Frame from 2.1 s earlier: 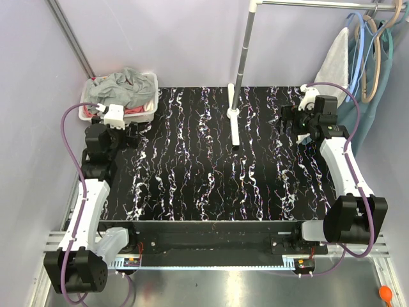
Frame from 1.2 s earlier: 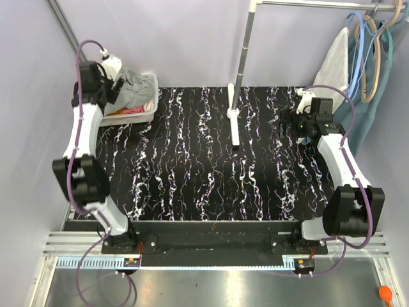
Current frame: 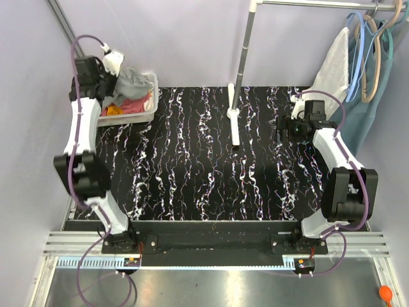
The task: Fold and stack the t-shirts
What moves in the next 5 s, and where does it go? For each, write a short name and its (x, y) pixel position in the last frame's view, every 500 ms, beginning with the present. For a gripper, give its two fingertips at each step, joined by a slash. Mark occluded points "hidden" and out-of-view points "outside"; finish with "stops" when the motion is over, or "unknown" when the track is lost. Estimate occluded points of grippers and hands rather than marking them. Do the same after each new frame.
grey t-shirt: (123, 87) (148, 124) (168, 138) (185, 131) (193, 141) (192, 159) (184, 166) (184, 166) (184, 165) (181, 164) (180, 164)
robot's left gripper: (111, 84)/(111, 84) (111, 54)/(112, 55) (132, 79)/(133, 79) (162, 92)/(163, 93) (191, 110)/(192, 111) (159, 110)/(161, 112) (139, 130)/(154, 148) (140, 131)/(155, 149) (134, 135)/(149, 152) (123, 139)/(139, 155) (136, 145)/(136, 145)
robot's right gripper: (274, 140)/(293, 138) (272, 141)/(291, 139) (271, 143)/(290, 142) (271, 145)/(290, 143) (271, 146)/(289, 144) (262, 149)/(279, 146) (234, 161)/(248, 152) (223, 162)/(234, 152) (218, 160)/(224, 154) (220, 159)/(220, 159) (227, 160)/(227, 160)

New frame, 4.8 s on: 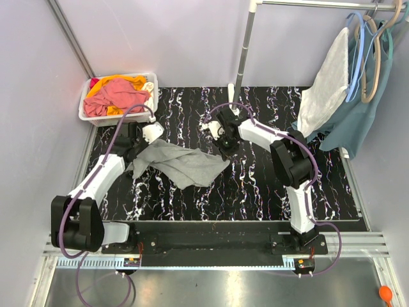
grey t-shirt: (179, 164) (180, 164) (180, 163) (185, 159) (190, 137) (196, 110) (201, 111) (203, 107) (216, 102) (258, 120) (308, 144)
robot's left gripper: (133, 143)/(136, 146) (135, 141)/(143, 149) (136, 145)/(143, 152) (140, 145)/(140, 145) (125, 103)/(125, 103) (128, 98)/(128, 98) (123, 94)/(123, 94) (114, 70)/(114, 70) (119, 46)/(119, 46) (90, 78)/(90, 78) (92, 79)/(92, 79)
robot's right gripper: (224, 160)/(224, 160) (228, 157)/(228, 157) (231, 161)/(231, 161) (236, 156)/(236, 156) (250, 102)/(250, 102) (273, 59)/(273, 59) (288, 61)/(288, 61) (289, 56)/(289, 56) (298, 25)/(298, 25) (315, 54)/(315, 54) (337, 70)/(337, 70)

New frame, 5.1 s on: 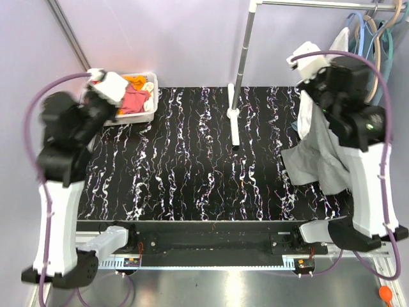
grey t-shirt: (321, 152) (284, 134) (234, 133) (241, 153) (242, 157) (242, 157) (242, 157) (242, 157) (241, 157) (241, 154) (241, 128)
robot's left gripper: (123, 88)/(123, 88) (154, 113)/(154, 113) (168, 122)/(174, 128) (181, 132)/(193, 149) (204, 112)/(213, 128) (214, 115)/(222, 129) (217, 125)/(225, 138) (218, 131)/(225, 143) (221, 137)/(221, 138) (217, 137)/(217, 137) (195, 73)/(195, 73)
robot's right gripper: (321, 79)/(321, 79) (264, 53)/(264, 53) (274, 54)/(274, 54) (269, 127)/(269, 127) (270, 141)/(270, 141) (269, 142)/(269, 142) (270, 143)/(270, 143) (270, 144)/(270, 144) (271, 147)/(271, 147) (274, 146)/(274, 146) (295, 94)/(295, 94)

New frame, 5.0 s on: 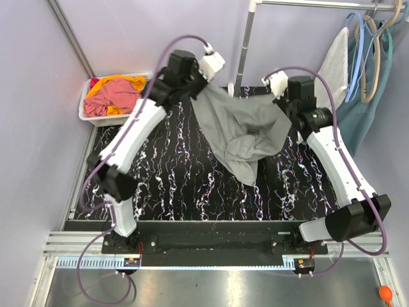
grey t-shirt: (242, 130) (236, 113) (229, 123) (227, 99) (226, 70) (223, 104) (221, 97) (223, 55) (223, 71) (221, 110) (220, 149)
robot's left gripper: (200, 84)/(200, 84) (172, 61)/(172, 61) (149, 109)/(149, 109) (142, 24)/(142, 24) (117, 25)/(117, 25) (107, 63)/(107, 63) (105, 7)/(105, 7) outside (139, 106)/(139, 106) (150, 183)/(150, 183) (151, 198)/(151, 198)
robot's right gripper: (294, 102)/(294, 102) (304, 65)/(304, 65) (306, 112)/(306, 112) (310, 46)/(310, 46) (332, 31)/(332, 31) (337, 69)/(337, 69) (326, 37)/(326, 37) (336, 2)/(336, 2) (317, 97)/(317, 97) (294, 166)/(294, 166) (293, 178)/(293, 178)

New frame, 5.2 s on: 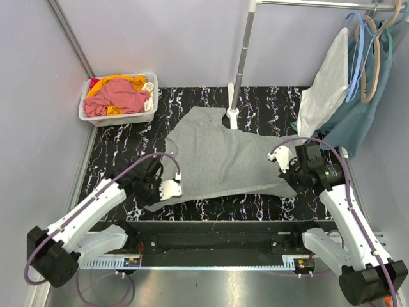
grey t-shirt: (220, 161) (221, 166) (222, 168) (222, 168) (222, 167) (222, 166) (221, 163) (220, 161) (217, 158) (214, 154) (214, 154)
robot's left gripper: (151, 203)/(151, 204) (153, 179)/(156, 202) (173, 116)/(185, 134) (178, 103)/(189, 119) (179, 105)/(188, 121) (177, 104)/(186, 120) (170, 103)/(179, 119) (161, 105)/(170, 121) (158, 101)/(167, 117) (159, 97)/(167, 112) (159, 98)/(168, 113)
robot's right gripper: (292, 183)/(292, 183) (287, 192)/(301, 174) (283, 148)/(299, 133) (283, 136)/(300, 123) (281, 138)/(297, 126) (280, 137)/(294, 123) (280, 130)/(294, 116) (280, 129)/(294, 115) (275, 128)/(288, 114) (275, 123)/(288, 109) (276, 123)/(289, 109)

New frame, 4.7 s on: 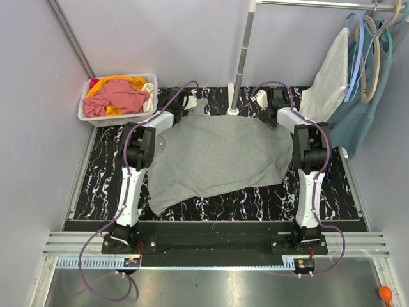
robot's left gripper: (158, 97)/(167, 112) (159, 95)/(169, 110) (158, 107)/(170, 125) (154, 136)/(165, 155) (155, 140)/(166, 159) (156, 146)/(166, 165) (162, 179)/(167, 201) (161, 184)/(164, 207) (174, 173)/(175, 194) (180, 170)/(180, 189) (180, 176)/(179, 187)
robot's right gripper: (276, 123)/(288, 109) (276, 120)/(291, 106) (271, 147)/(285, 132) (267, 169)/(276, 157) (266, 177)/(272, 166) (270, 174)/(270, 174) (276, 180)/(276, 180) (276, 182)/(276, 182) (276, 186)/(276, 186) stops

